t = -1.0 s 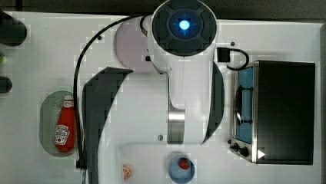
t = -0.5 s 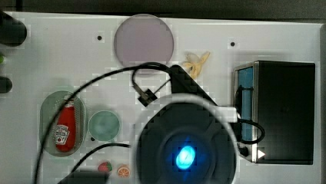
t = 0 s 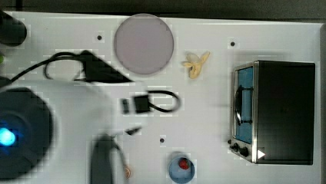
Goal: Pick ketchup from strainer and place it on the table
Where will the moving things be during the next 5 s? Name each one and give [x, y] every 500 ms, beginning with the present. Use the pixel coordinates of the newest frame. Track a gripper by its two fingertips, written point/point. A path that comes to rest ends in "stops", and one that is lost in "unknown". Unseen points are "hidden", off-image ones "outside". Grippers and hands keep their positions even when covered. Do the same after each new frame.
red ketchup bottle: hidden [66, 126] [66, 126] [66, 126] [66, 126] [66, 126] [58, 128] [37, 135] hidden hidden hidden
gripper: [129, 115]/[97, 93] [72, 122]/[43, 115] [49, 128]/[20, 127] [66, 125]/[42, 126] [77, 125]/[54, 125] [76, 128]/[57, 126] [65, 131]/[50, 129] [35, 142]/[17, 140] [45, 116]/[24, 113] [99, 91]/[81, 85] [153, 82]/[135, 78]

